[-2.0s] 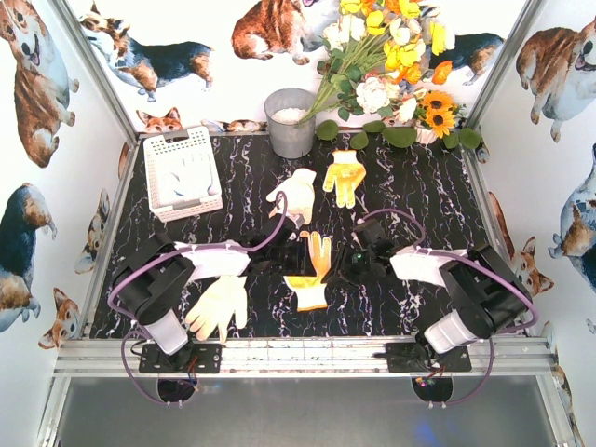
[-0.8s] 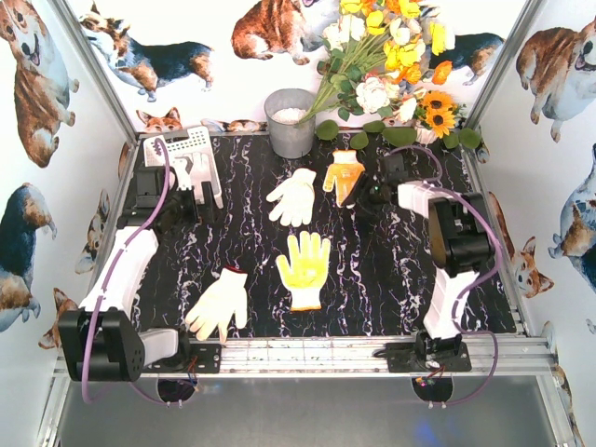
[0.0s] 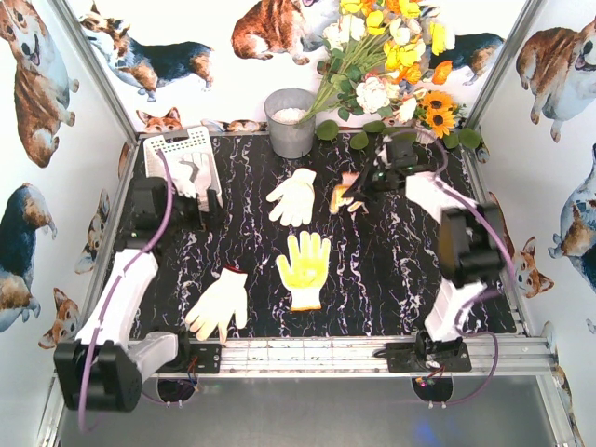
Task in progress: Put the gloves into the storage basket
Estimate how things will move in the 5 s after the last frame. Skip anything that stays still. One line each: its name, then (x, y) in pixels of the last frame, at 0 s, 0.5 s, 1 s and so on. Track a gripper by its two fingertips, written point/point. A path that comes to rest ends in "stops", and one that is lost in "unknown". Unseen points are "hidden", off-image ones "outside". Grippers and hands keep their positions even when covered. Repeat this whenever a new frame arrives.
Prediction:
yellow-palmed work glove: (346, 194) (346, 194) (345, 192) (345, 194) (345, 218) (353, 246) (346, 245) (344, 248) (344, 248) (346, 242) (329, 222)
robot's left gripper: (200, 209)/(228, 214) (251, 208)/(275, 226) (316, 215)/(334, 239) (343, 199)/(354, 215) (352, 232)/(352, 232) (360, 257)/(360, 257) (346, 260)/(353, 258) (338, 267)/(346, 265) (334, 273)/(338, 272) (342, 257)/(342, 257) (325, 223)/(325, 223)
robot's right gripper: (344, 196)/(344, 196) (342, 184)/(343, 184) (338, 181)/(338, 181) (336, 181)/(336, 181) (344, 193)/(344, 193) (348, 222)/(362, 228) (361, 247)/(375, 254) (351, 269)/(360, 276) (348, 271)/(353, 276) (350, 262)/(350, 262) (336, 225)/(336, 225)

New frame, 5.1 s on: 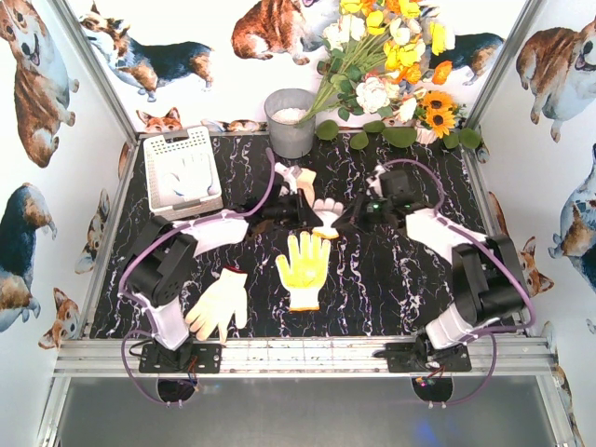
yellow-palmed work glove: (303, 270) (303, 270) (303, 270) (303, 270) (304, 273) (304, 274) (304, 274) (305, 277) (307, 282) (309, 286) (311, 291)
yellow-palmed work glove: (327, 219) (309, 226) (306, 234) (305, 245) (304, 254) (303, 259) (303, 261) (302, 262) (304, 268) (307, 276) (310, 283)
robot's left gripper: (322, 223)/(322, 223) (306, 237)/(306, 237) (303, 244)/(303, 244) (299, 262)/(299, 262) (296, 276)/(296, 276) (292, 287)/(294, 286) (293, 287)/(296, 286) (295, 283)/(295, 283) (298, 297)/(298, 297) (302, 296)/(302, 296) (305, 311)/(305, 311)
robot's right gripper: (332, 226)/(332, 226) (315, 235)/(315, 235) (317, 239)/(317, 239) (316, 255)/(316, 255) (315, 270)/(315, 270) (316, 284)/(316, 284) (313, 282)/(313, 282) (312, 279)/(312, 279) (321, 295)/(321, 295) (320, 295)/(320, 295) (328, 308)/(328, 308)

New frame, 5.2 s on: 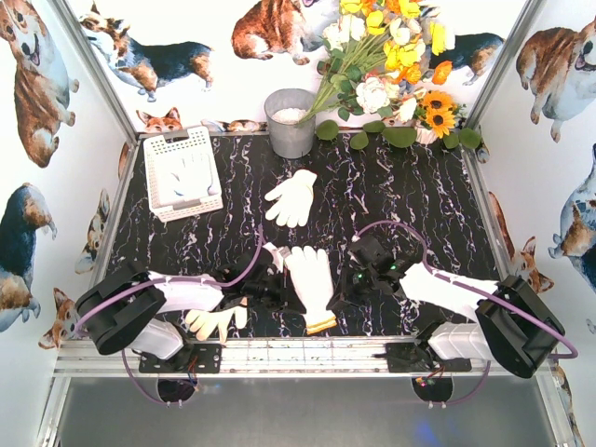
yellow-palmed work glove: (312, 292) (314, 297) (317, 301) (316, 304) (316, 301) (321, 287) (326, 280) stops
yellow-palmed work glove: (311, 286) (313, 291) (317, 296) (315, 297) (316, 296) (321, 284) (327, 278) stops
robot's left gripper: (306, 311)/(306, 311) (306, 320)/(306, 320) (307, 329)/(307, 329) (289, 311)/(307, 309) (299, 305)/(304, 304) (305, 278)/(310, 278) (311, 255)/(320, 254) (295, 286)/(308, 283) (282, 270)/(296, 268) (249, 263)/(265, 259) (249, 272)/(263, 268)
robot's right gripper: (328, 308)/(328, 308) (332, 315)/(332, 315) (335, 321)/(335, 321) (323, 301)/(339, 306) (321, 312)/(324, 314) (312, 296)/(315, 298) (312, 280)/(320, 283) (319, 298)/(331, 306) (313, 269)/(325, 272) (298, 278)/(311, 278) (302, 281)/(309, 280)

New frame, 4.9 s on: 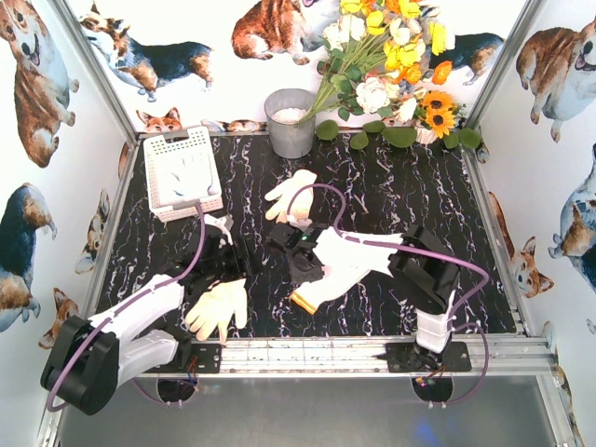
yellow-palmed work glove: (326, 280) (326, 280) (329, 282) (332, 284) (332, 284) (326, 284) (321, 284) (320, 283) (320, 283) (312, 276) (292, 263)
yellow-palmed work glove: (327, 277) (327, 277) (329, 279) (332, 281) (332, 281) (327, 281) (322, 280) (321, 280) (321, 279) (313, 272) (294, 259)
robot's left gripper: (249, 272)/(263, 268) (255, 272)/(268, 268) (283, 277)/(295, 273) (311, 274)/(320, 269) (325, 280)/(334, 274) (328, 280)/(328, 280) (315, 280)/(316, 279) (315, 287)/(322, 283) (323, 289)/(326, 287) (310, 281)/(310, 280) (288, 265)/(288, 265)
robot's right gripper: (302, 281)/(310, 280) (306, 281)/(308, 280) (308, 281)/(308, 281) (314, 287)/(314, 287) (317, 284)/(317, 284) (313, 282)/(323, 279) (333, 272)/(344, 276) (333, 293)/(338, 296) (330, 292)/(333, 294) (336, 289)/(343, 293) (338, 283)/(350, 286)

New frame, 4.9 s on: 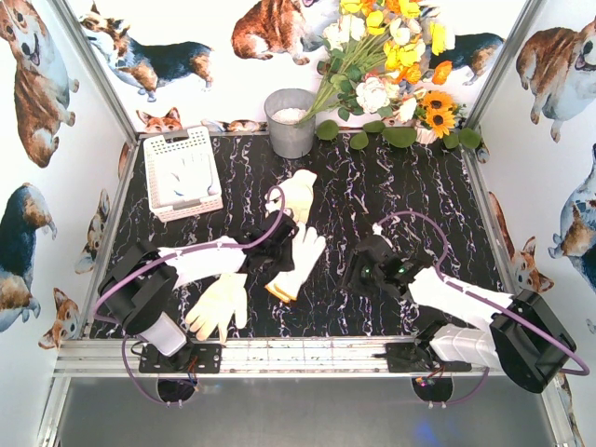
yellow-palmed work glove: (295, 265) (268, 244) (257, 213) (244, 188) (227, 177) (217, 170) (211, 166) (202, 170) (195, 178) stops
yellow-palmed work glove: (297, 262) (270, 241) (259, 211) (246, 185) (230, 174) (219, 167) (213, 162) (203, 166) (196, 175) stops
robot's left gripper: (292, 266)/(292, 266) (264, 246)/(265, 246) (251, 213)/(252, 213) (239, 182)/(240, 182) (224, 172)/(225, 172) (216, 161)/(216, 161) (208, 160)/(209, 160) (199, 169)/(200, 168) (190, 177)/(190, 176) (189, 182)/(193, 179) (196, 186)/(199, 184)
robot's right gripper: (338, 285)/(349, 289) (337, 279)/(352, 283) (340, 280)/(355, 284) (345, 278)/(359, 282) (345, 280)/(360, 284) (345, 282)/(360, 287) stops

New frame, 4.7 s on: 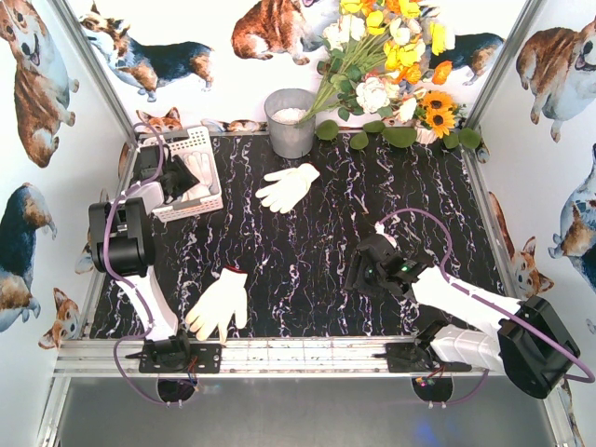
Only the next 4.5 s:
robot's left gripper: (191, 186)/(197, 181) (201, 182)/(201, 182) (203, 178)/(203, 177) (197, 190)/(203, 185) (182, 189)/(195, 180) (194, 197)/(201, 191) (203, 190)/(204, 190) (193, 197)/(207, 185) (167, 183)/(186, 170) (175, 171)/(184, 163)

